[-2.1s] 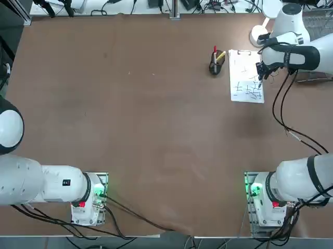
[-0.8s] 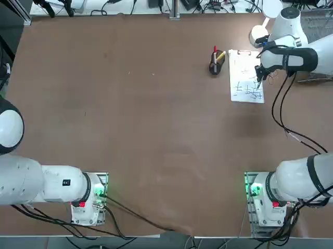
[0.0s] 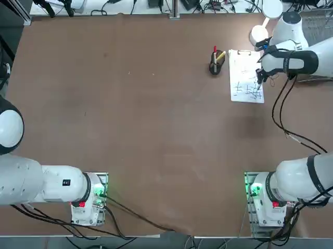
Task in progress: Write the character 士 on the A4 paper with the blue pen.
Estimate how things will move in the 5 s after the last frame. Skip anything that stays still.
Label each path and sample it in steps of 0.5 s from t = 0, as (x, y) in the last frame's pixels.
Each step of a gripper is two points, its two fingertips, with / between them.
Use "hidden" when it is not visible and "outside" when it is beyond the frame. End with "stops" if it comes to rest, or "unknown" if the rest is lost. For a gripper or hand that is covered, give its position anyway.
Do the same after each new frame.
blue pen: (261, 84) (261, 84) (261, 84) (261, 85) (260, 85) (259, 86) (258, 87) (257, 89) (256, 90) (259, 79) (262, 63)
right gripper: (259, 83)/(262, 84) (260, 83)/(263, 84) (260, 83)/(263, 84) (259, 84)/(263, 84) (259, 84)/(262, 85) (258, 86)/(261, 86) (257, 87)/(260, 87) (255, 88)/(259, 89) (254, 89)/(258, 89) (258, 78)/(261, 78) (260, 61)/(264, 61)

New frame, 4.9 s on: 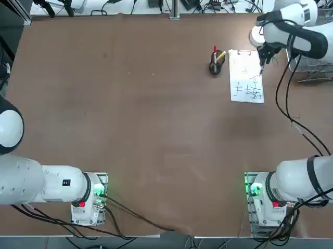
blue pen: (263, 67) (259, 50) (254, 36) (249, 31) (242, 31) (230, 35) (225, 43) (222, 49) (220, 53) (218, 56) (217, 59)
right gripper: (261, 65)/(265, 65) (258, 48)/(262, 49) (253, 33)/(257, 34) (248, 29)/(252, 29) (241, 29)/(245, 30) (229, 33)/(233, 34) (224, 40)/(228, 41) (221, 45)/(225, 46) (219, 49)/(223, 50) (218, 52)/(222, 53) (216, 47)/(227, 51)

